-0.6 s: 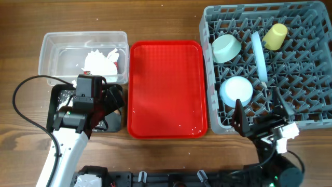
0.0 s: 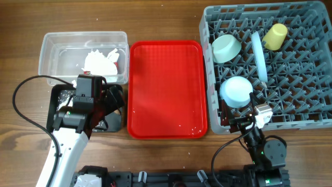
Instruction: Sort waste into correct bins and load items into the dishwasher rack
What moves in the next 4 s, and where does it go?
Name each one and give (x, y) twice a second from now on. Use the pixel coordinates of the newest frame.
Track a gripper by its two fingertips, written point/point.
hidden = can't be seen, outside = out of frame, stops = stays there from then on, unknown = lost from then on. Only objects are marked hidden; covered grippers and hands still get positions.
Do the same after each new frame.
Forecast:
robot's left gripper: (95, 108)/(119, 96) (95, 108)/(119, 96) (80, 115)/(104, 104) (84, 117)/(107, 111) (97, 95)/(117, 96) (93, 100)/(117, 99) stops

